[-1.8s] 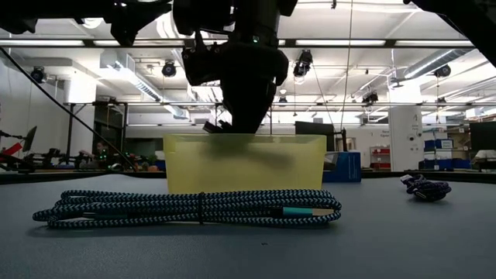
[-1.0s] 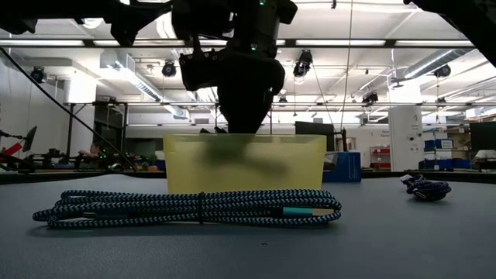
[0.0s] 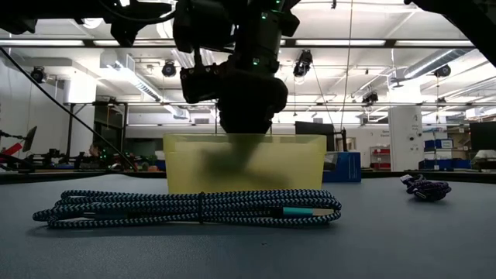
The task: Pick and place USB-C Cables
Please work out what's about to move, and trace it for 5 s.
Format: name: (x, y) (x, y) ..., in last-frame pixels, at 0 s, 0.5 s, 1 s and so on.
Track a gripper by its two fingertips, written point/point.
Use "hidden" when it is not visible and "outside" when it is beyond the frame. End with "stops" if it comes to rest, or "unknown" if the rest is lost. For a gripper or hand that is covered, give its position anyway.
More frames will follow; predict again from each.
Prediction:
robot's left gripper: (172, 6)/outside (172, 6)/outside (172, 8)/outside (173, 11)/outside (181, 21)/outside (204, 21)/outside outside (247, 28)/outside (244, 44)/(256, 5) (205, 90)/(214, 55) (186, 174)/(186, 171)
robot's right gripper: (219, 181)/(219, 181) (213, 168)/(213, 168) (214, 135)/(215, 137) (215, 83)/(215, 84) (234, 38)/(233, 40) (301, 22)/(299, 25) (339, 5)/(337, 7) outside outside/(375, 1) (376, 8)/(373, 10) (375, 9)/(372, 12)

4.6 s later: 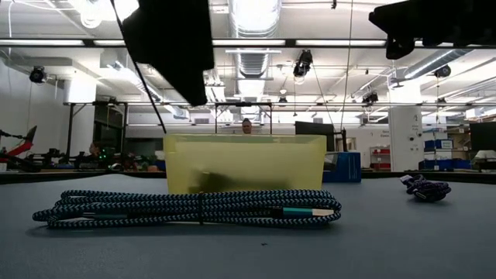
teal braided cable: (187, 208) (189, 207) (190, 207) (188, 203) (181, 192) (173, 181) (176, 142) (224, 61) (248, 58) (242, 104) (236, 131)
robot's left gripper: (200, 100)/(207, 70) (186, 188)/(186, 187) (188, 201)/(191, 206) (184, 208)/(186, 215) (183, 212)/(183, 213) (180, 211)/(180, 211) (184, 135)/(184, 135) (257, 26)/(257, 25) (251, 64)/(251, 63) (239, 111)/(240, 111) (236, 132)/(236, 132)

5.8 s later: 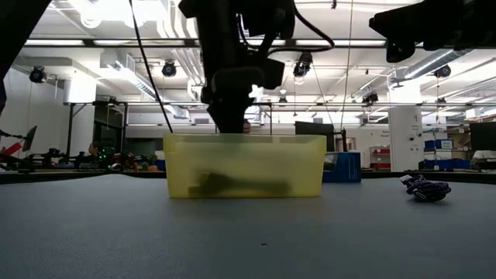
teal braided cable: (236, 155) (235, 162) (235, 164) (235, 170) (236, 178) stops
robot's left gripper: (235, 149)/(235, 150) (234, 156)/(235, 157) (233, 158)/(234, 159) (233, 158)/(234, 159) (236, 151)/(240, 152) (281, 74)/(286, 65) (305, 36)/(306, 25) (291, 29)/(290, 17) outside outside outside
robot's right gripper: (374, 16)/(372, 18) (374, 16)/(372, 18) (374, 16)/(372, 19) (374, 16)/(372, 19) (374, 17)/(372, 19) (373, 18)/(371, 20) (364, 44)/(361, 46) (368, 114)/(365, 117) (414, 146)/(411, 146) (443, 159)/(428, 160) (428, 176)/(405, 175)

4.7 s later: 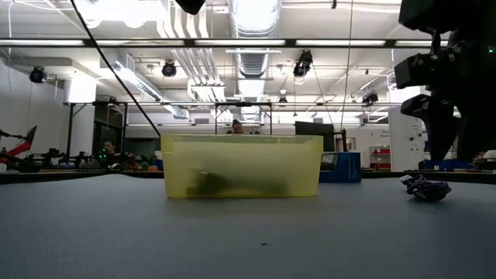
purple braided cable: (426, 188) (426, 188) (425, 188) (415, 187) (411, 178) (403, 131) (371, 53) (337, 14) (325, 4) stops
robot's right gripper: (449, 170)/(427, 170) (417, 179)/(393, 177) (427, 215)/(398, 206) (416, 215)/(401, 210) (406, 206)/(405, 206) (411, 159)/(410, 159) (365, 64)/(365, 64) outside outside stops

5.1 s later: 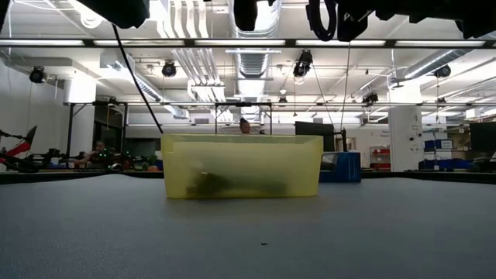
purple braided cable: (322, 3) (325, 3) (296, 21) (267, 38) (255, 53) (253, 67) (250, 82) (242, 103) (240, 117) (241, 128) (239, 134)
robot's left gripper: outside outside outside (291, 28)/(291, 26) (248, 51)/(249, 49) (252, 67)/(253, 65) (262, 91)/(263, 90) (256, 104)/(257, 103) (248, 128)/(248, 127) (250, 137)/(250, 137) (248, 141)/(249, 141)
robot's right gripper: outside outside outside outside outside outside outside/(357, 3) outside/(357, 5) (362, 2)/(358, 7) stops

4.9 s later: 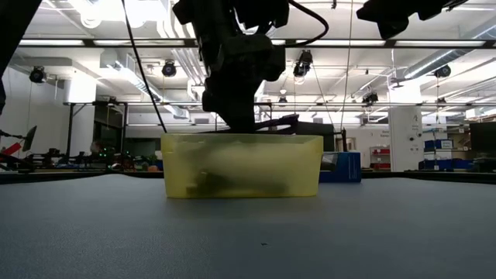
purple braided cable: (239, 134) (239, 134) (239, 163) (239, 170) stops
robot's left gripper: (248, 141)/(249, 141) (248, 141)/(249, 141) (248, 142)/(250, 140) (248, 141)/(251, 139) (253, 133)/(256, 130) (262, 92)/(264, 88) (270, 64)/(269, 57) (261, 112)/(262, 111) (246, 149)/(246, 149) (254, 151)/(254, 151) (252, 154)/(252, 154)

